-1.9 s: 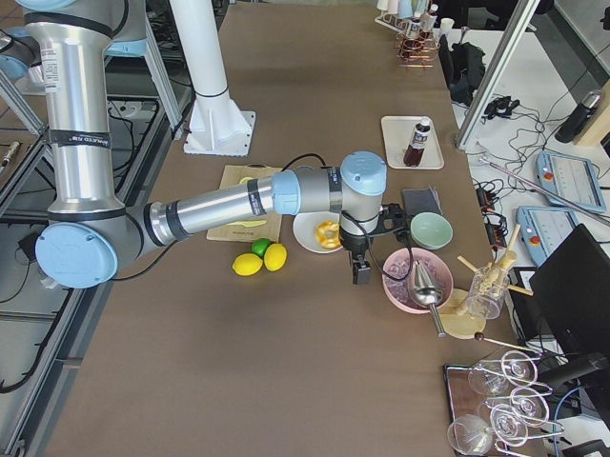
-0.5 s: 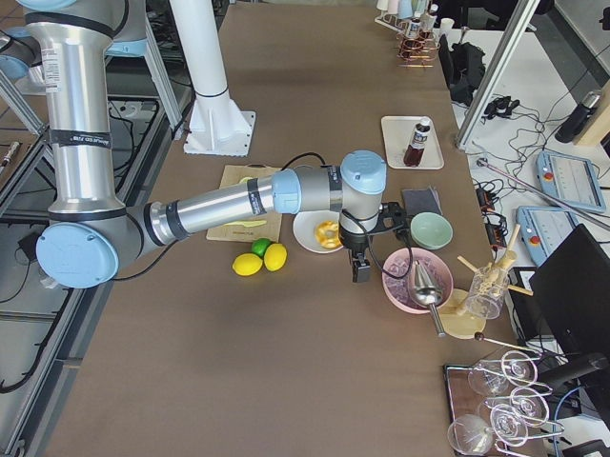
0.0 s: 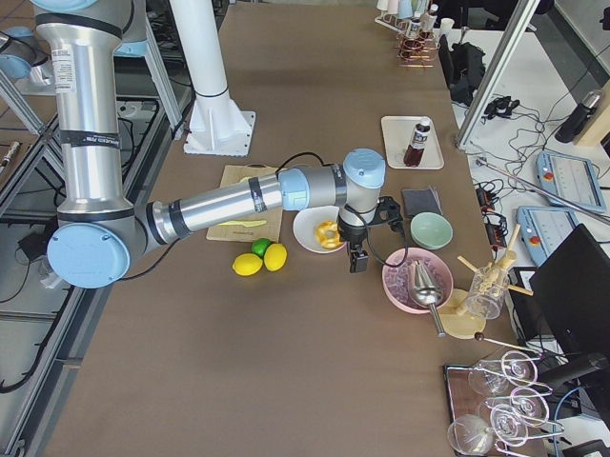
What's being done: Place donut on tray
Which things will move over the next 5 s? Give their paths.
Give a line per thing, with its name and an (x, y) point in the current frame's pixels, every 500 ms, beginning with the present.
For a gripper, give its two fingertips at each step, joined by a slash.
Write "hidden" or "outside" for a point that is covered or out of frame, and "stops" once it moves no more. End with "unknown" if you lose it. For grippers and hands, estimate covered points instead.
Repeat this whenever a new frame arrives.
white plate: (319, 231) (319, 231) (319, 231) (319, 231) (319, 231) (321, 231) (322, 231) (332, 209) (343, 181) (354, 152) (354, 117)
yellow glazed donut: (329, 234) (329, 234) (329, 234) (329, 234) (329, 234) (330, 236) (331, 237) (340, 215) (350, 187) (359, 159) (360, 123)
robot's left gripper: outside outside outside outside outside outside outside outside outside outside (350, 2)/(352, 6)
robot's right gripper: (343, 242)/(353, 270) (336, 238)/(346, 265) (329, 225)/(335, 250) (329, 238)/(333, 260) (328, 250)/(330, 263) (327, 250)/(328, 262) (324, 250)/(325, 260) (325, 247)/(325, 248) (339, 213)/(339, 214) (348, 168)/(348, 169) (349, 124)/(348, 124)

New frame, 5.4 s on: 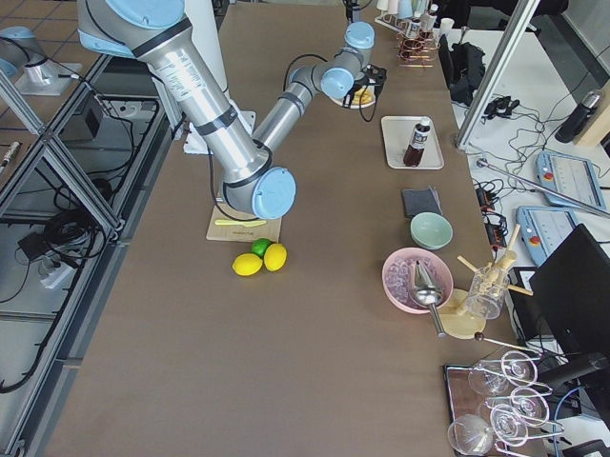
white plate: (355, 91) (353, 86) (351, 80) (350, 75) (350, 73) (350, 75) (351, 77) (357, 83) (374, 99) (389, 111) (400, 117)
yellow glazed donut: (360, 96) (359, 91) (357, 86) (356, 81) (356, 78) (356, 80) (356, 82) (361, 89) (379, 105) (393, 118) (404, 123)
robot's left gripper: (349, 24)/(352, 29) (348, 41)/(353, 47) (343, 48)/(349, 54) (341, 51)/(345, 56) (339, 54)/(342, 57) (340, 56)/(341, 57) (341, 57)/(341, 57) (342, 61)/(342, 61) (356, 79)/(356, 79) (380, 93)/(380, 93) (392, 101)/(393, 101)
robot's right gripper: (347, 106)/(347, 107) (342, 95)/(341, 96) (341, 92)/(341, 93) (342, 90)/(342, 91) (342, 88)/(342, 89) (342, 87)/(342, 88) (341, 85)/(341, 87) (349, 77)/(343, 94) (356, 92)/(348, 113) (359, 112)/(353, 134) (360, 123)/(354, 145)

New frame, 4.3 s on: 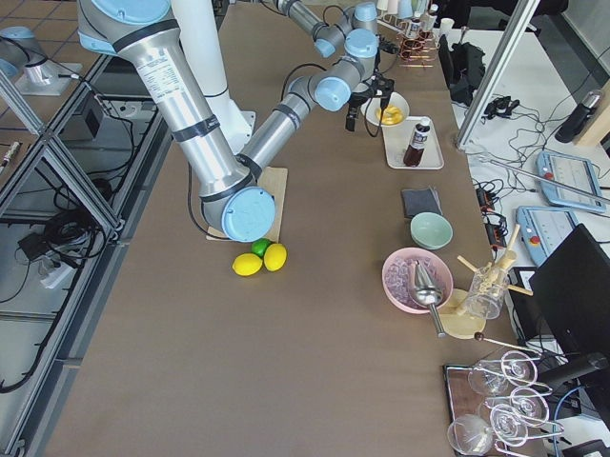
white plate: (385, 109) (395, 115) (406, 121) (416, 127) stops
yellow glazed donut: (389, 115) (400, 121) (411, 127) (421, 132) stops
robot's left gripper: (371, 89)/(371, 89) (390, 98)/(390, 98) (394, 107)/(395, 108) (395, 113)/(395, 113) (394, 115)/(395, 115) (388, 106)/(400, 109) (372, 77)/(384, 84) (356, 37)/(360, 46) outside/(348, 5) outside outside
robot's right gripper: (358, 107)/(351, 129) (360, 117)/(354, 139) (359, 135)/(354, 157) (357, 161)/(354, 184) (355, 184)/(355, 208) (353, 188)/(354, 212) (350, 194)/(352, 218) (349, 203)/(350, 228) (351, 218)/(354, 245) (351, 228)/(355, 256) (352, 234)/(355, 262)

